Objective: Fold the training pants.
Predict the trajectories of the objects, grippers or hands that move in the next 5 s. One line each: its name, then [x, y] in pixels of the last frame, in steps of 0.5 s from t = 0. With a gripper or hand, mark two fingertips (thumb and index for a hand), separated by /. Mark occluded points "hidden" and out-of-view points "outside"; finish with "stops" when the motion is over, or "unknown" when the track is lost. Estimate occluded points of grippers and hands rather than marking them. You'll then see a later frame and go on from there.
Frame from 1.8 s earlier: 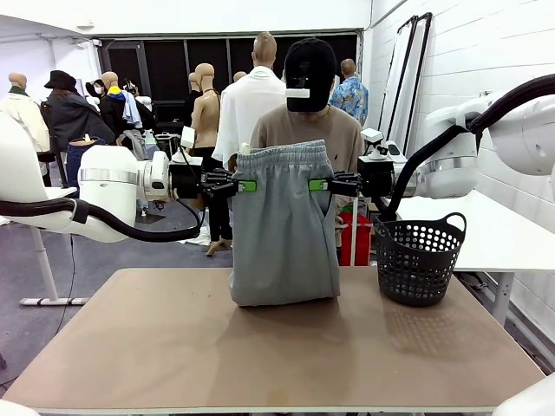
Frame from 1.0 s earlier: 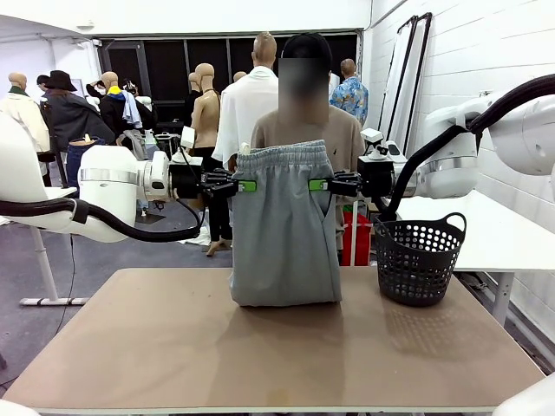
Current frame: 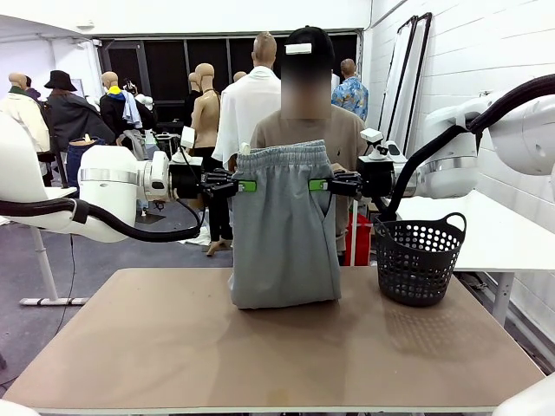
grey training pants: [284, 228] [284, 231] [285, 239] stops
hand on the left: outside [242, 167]/[236, 162] [239, 152]/[238, 142] [240, 147]/[242, 142] [252, 145]/[249, 136] [286, 138]/[277, 122] [300, 142]/[286, 154] [302, 155]/[288, 166] [299, 159]/[287, 166] stops
hand on the right: [325, 172]/[329, 166] [324, 156]/[327, 148] [321, 142]/[318, 134] [317, 144]/[313, 150] [317, 146]/[314, 157] [317, 146]/[315, 159] [316, 146]/[316, 159] [315, 143]/[316, 156] [326, 154]/[329, 163] [345, 215]/[349, 223] [352, 250]/[355, 256]

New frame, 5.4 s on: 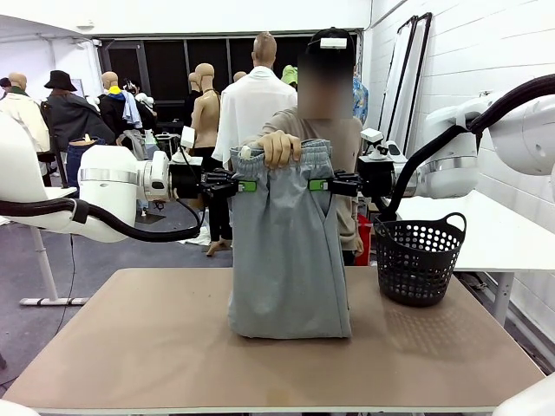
hand on the right: [354, 249]/[356, 256] [350, 251]/[351, 258] [348, 254]/[350, 261] [346, 257]/[349, 264] stops
robot's left gripper: [256, 185]/[256, 185] [256, 185]/[256, 185] [256, 186]/[256, 185] [255, 188]/[254, 182] [246, 190]/[245, 176] [235, 190]/[233, 174] [235, 191]/[233, 175] [236, 191]/[234, 175] [237, 191]/[237, 175] stops
robot's right gripper: [309, 184]/[309, 185] [309, 184]/[309, 185] [309, 184]/[309, 185] [310, 182]/[313, 187] [318, 177]/[324, 186] [326, 175]/[331, 185] [333, 171]/[336, 181] [329, 173]/[333, 181] [326, 174]/[332, 181] [329, 172]/[337, 177] [332, 171]/[342, 176]

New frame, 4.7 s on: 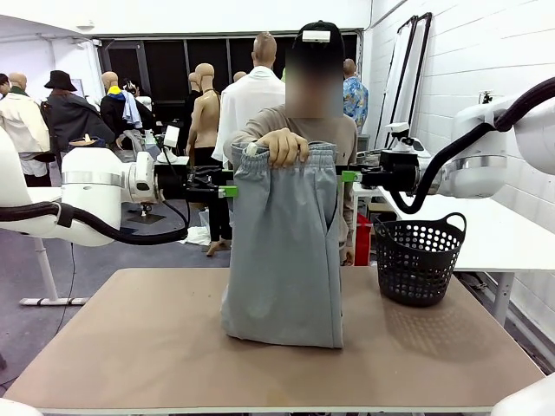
robot's left gripper: [238, 192]/[239, 175] [240, 193]/[241, 177] [240, 193]/[241, 177] [240, 192]/[242, 177] [242, 188]/[243, 173] [248, 189]/[249, 175] [252, 191]/[254, 177] [254, 191]/[255, 177] stops
robot's right gripper: [332, 171]/[342, 176] [328, 173]/[338, 178] [325, 172]/[331, 181] [321, 178]/[326, 186] [318, 179]/[323, 188] [318, 179]/[323, 188] [311, 181]/[317, 189] [305, 180]/[314, 187] [314, 179]/[327, 183] [312, 180]/[326, 186] [305, 190]/[312, 197]

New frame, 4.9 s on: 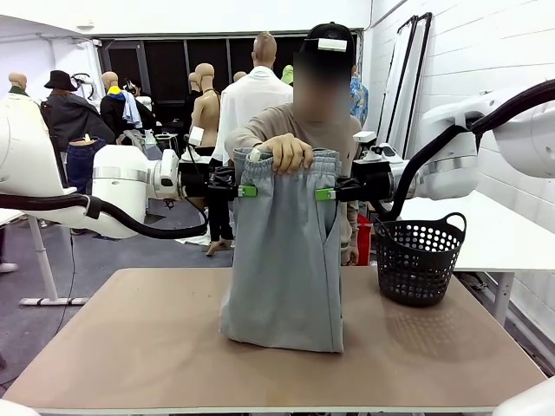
hand on the left: [307, 166]/[295, 169] [307, 165]/[295, 168] [306, 165]/[294, 168] [304, 166]/[293, 168] [304, 167]/[292, 169] [306, 158]/[295, 160] [310, 141]/[301, 146] [300, 144]/[292, 146] outside outside outside
robot's left gripper: [257, 191]/[259, 177] [258, 191]/[259, 176] [264, 189]/[264, 181] [265, 186]/[265, 185] stops
robot's right gripper: [306, 189]/[314, 195] [304, 186]/[310, 194] [302, 184]/[305, 190] stops

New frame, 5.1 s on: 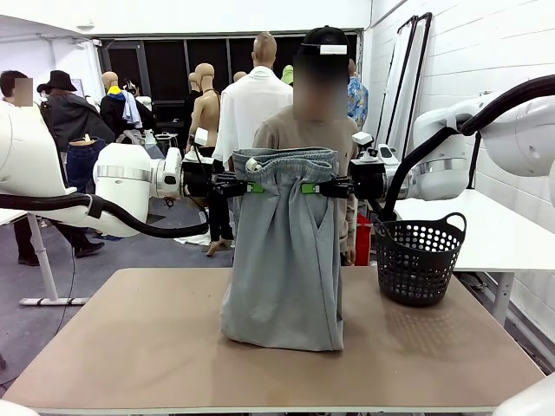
grey training pants: [284, 250] [284, 250] [283, 250] [282, 245] [281, 227] [281, 214] [282, 203] [282, 195] [279, 198] [274, 202] [276, 222]
black perforated basket: [418, 259] [418, 259] [418, 259] [420, 250] [428, 210] [434, 193] [439, 191] stops
hand on the right: [346, 257]/[349, 265] [373, 237]/[382, 241] [418, 220]/[431, 220] [419, 216]/[429, 219] [417, 184]/[427, 185] [416, 173]/[426, 174] [415, 176]/[424, 177] [413, 179]/[423, 180] [413, 182]/[422, 183] outside outside
robot's left gripper: [264, 187]/[264, 186] [264, 187]/[264, 186] [264, 188]/[264, 187] [263, 181]/[262, 180] [260, 164]/[260, 163] [260, 143]/[260, 143] [262, 133]/[262, 133] [262, 136]/[262, 135] [258, 139]/[257, 138] [258, 145]/[257, 145] [257, 172]/[256, 171]
robot's right gripper: [301, 188]/[302, 188] [301, 188]/[302, 188] [301, 189]/[302, 190] [299, 183]/[299, 184] [294, 167]/[295, 168] [290, 146]/[291, 147] [290, 135]/[291, 136] [290, 136]/[291, 137] [287, 143]/[287, 144] [282, 151]/[282, 152] [284, 173]/[284, 174]

